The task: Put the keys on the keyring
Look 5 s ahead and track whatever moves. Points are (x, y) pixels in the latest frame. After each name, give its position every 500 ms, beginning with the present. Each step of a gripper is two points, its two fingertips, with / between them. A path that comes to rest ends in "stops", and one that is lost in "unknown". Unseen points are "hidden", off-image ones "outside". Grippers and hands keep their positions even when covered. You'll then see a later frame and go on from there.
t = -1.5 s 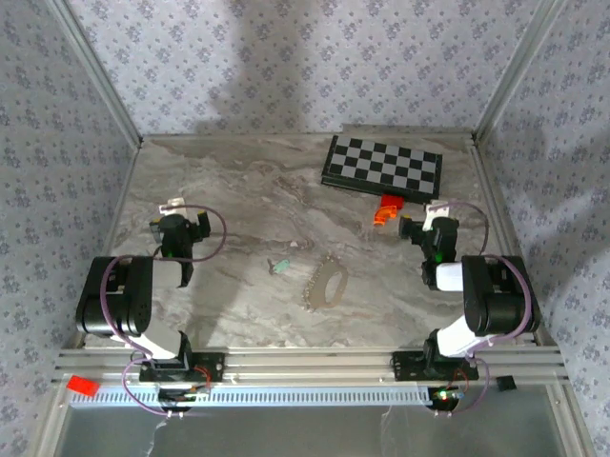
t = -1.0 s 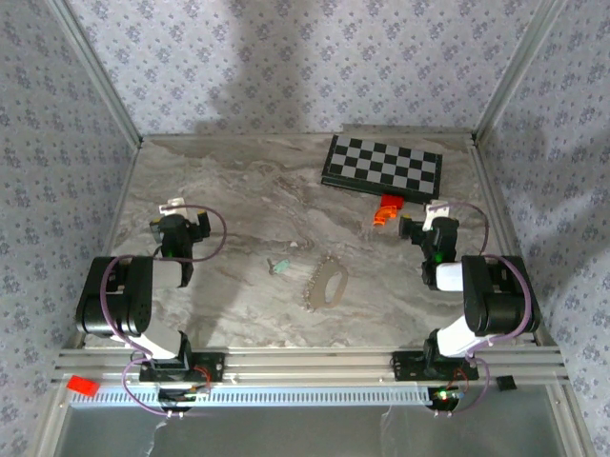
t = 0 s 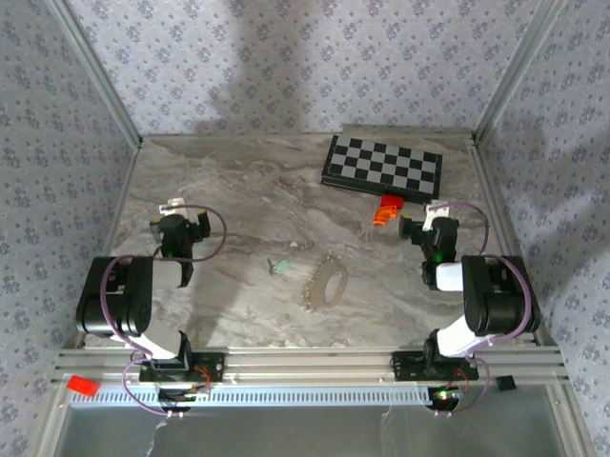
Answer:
robot's left gripper: (163, 220)/(196, 213) (163, 220)/(196, 213) (163, 220)/(196, 213) (163, 220)/(196, 213) (163, 220)/(196, 213) (161, 207)/(195, 198) (196, 220)/(229, 213) (258, 244)/(285, 252) (279, 252)/(303, 262) (284, 253)/(307, 263) (285, 252)/(309, 262)
robot's right gripper: (409, 217)/(441, 219) (409, 217)/(441, 219) (409, 217)/(441, 219) (409, 217)/(441, 219) (409, 215)/(441, 218) (393, 206)/(428, 202) (378, 206)/(414, 204) (347, 251)/(376, 245) (343, 262)/(362, 260) (341, 264)/(355, 262) (341, 261)/(351, 260)

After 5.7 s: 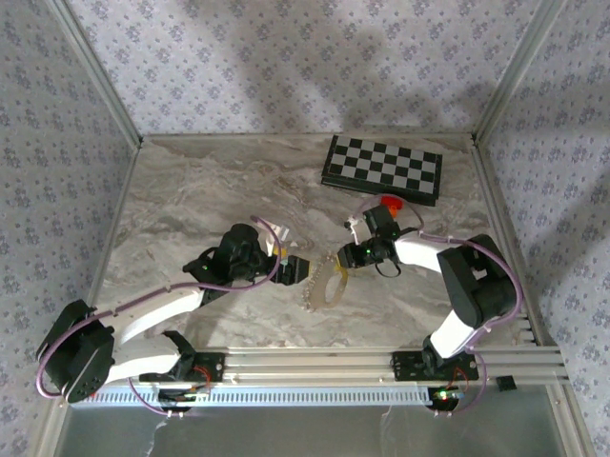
metal keyring plate with small rings: (326, 284) (326, 284) (325, 285) (324, 285) (324, 285) (319, 284) (312, 283) (308, 275) (304, 268) (308, 264) (320, 265)
robot's left gripper: (286, 253)/(310, 263) (286, 253)/(310, 263) (286, 253)/(310, 263) (287, 254)/(310, 263) (286, 253)/(310, 263) (286, 252)/(310, 262) (284, 250)/(308, 260) (280, 244)/(301, 257) (291, 252)/(301, 274) (295, 254)/(299, 282) (295, 248)/(301, 274)
robot's right gripper: (338, 260)/(346, 258) (333, 260)/(339, 258) (331, 262)/(335, 260) (331, 261)/(335, 259) (332, 261)/(336, 259) (333, 261)/(335, 260) (331, 263)/(331, 262) (323, 259)/(323, 258) (317, 251)/(317, 250) (315, 247)/(315, 246) (316, 246)/(316, 245)

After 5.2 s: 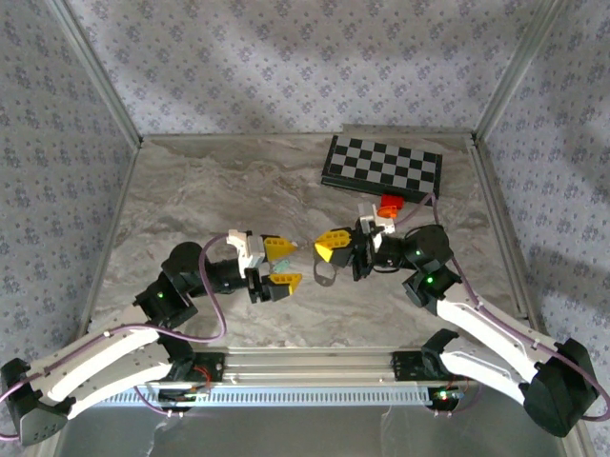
metal keyring plate with small rings: (325, 266) (315, 268) (302, 270) (305, 279) (315, 276) (317, 275) (313, 276) (308, 281) (307, 289) stops
robot's left gripper: (295, 248)/(301, 274) (295, 250)/(299, 270) (304, 249)/(307, 264) (305, 246)/(308, 258) (307, 247)/(309, 255) (308, 250)/(308, 253) (308, 250)/(309, 254) (308, 255)/(309, 256) (302, 262)/(303, 262) (305, 272)/(305, 273) (306, 277)/(306, 277)
robot's right gripper: (316, 245)/(316, 244) (317, 247)/(317, 246) (316, 250)/(316, 249) (315, 254)/(315, 253) (314, 255)/(314, 254) (314, 255)/(314, 254) (315, 254)/(314, 254) (316, 261)/(315, 254) (321, 271)/(324, 256) (317, 279)/(319, 266) (312, 283)/(313, 272)

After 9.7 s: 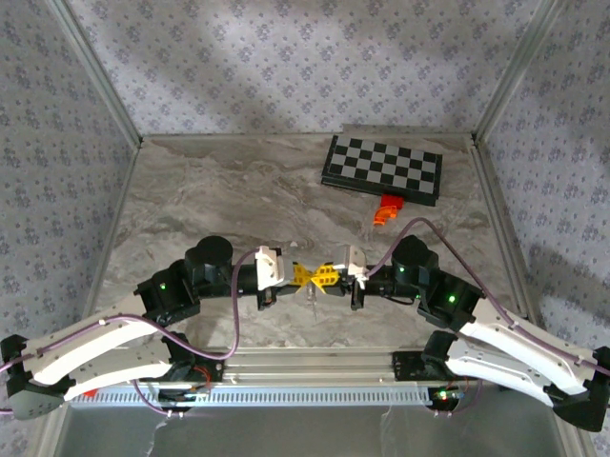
metal keyring plate with small rings: (312, 300) (311, 299) (311, 297) (310, 296) (310, 296) (304, 295) (290, 294) (284, 295) (279, 298) (274, 300) (273, 300)
robot's left gripper: (309, 276)/(309, 276) (306, 266)/(308, 280) (301, 265)/(304, 277) (306, 267)/(308, 276) (308, 274)/(308, 274) (301, 271)/(301, 271) (285, 276)/(285, 276) (279, 279)/(279, 279) (271, 279)/(271, 280) stops
robot's right gripper: (312, 279)/(312, 278) (314, 279)/(314, 278) (317, 272)/(317, 271) (313, 275)/(313, 274) (312, 277)/(312, 276) (314, 289)/(316, 258) (308, 257)/(320, 231) (298, 245)/(317, 236) (278, 257)/(290, 251) (273, 267)/(281, 263) (274, 271)/(280, 267)

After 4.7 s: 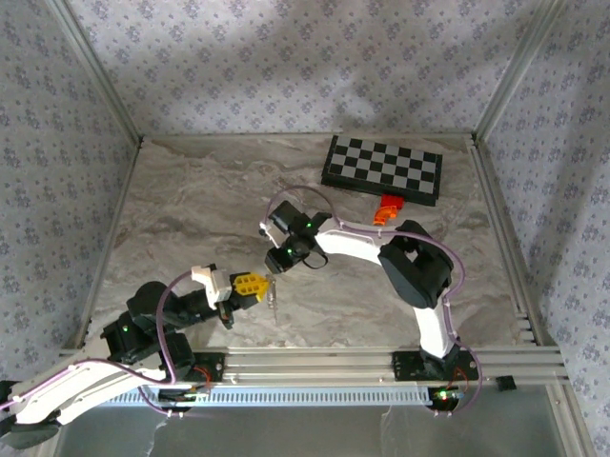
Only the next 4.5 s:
robot's right gripper: (272, 268)/(278, 263) (275, 272)/(280, 268) (275, 271)/(279, 268) (275, 270)/(277, 268) (277, 269)/(277, 268) (307, 276)/(307, 276) (325, 290)/(325, 290) (326, 292)/(328, 290) (326, 290)/(335, 285) (327, 294)/(334, 292)

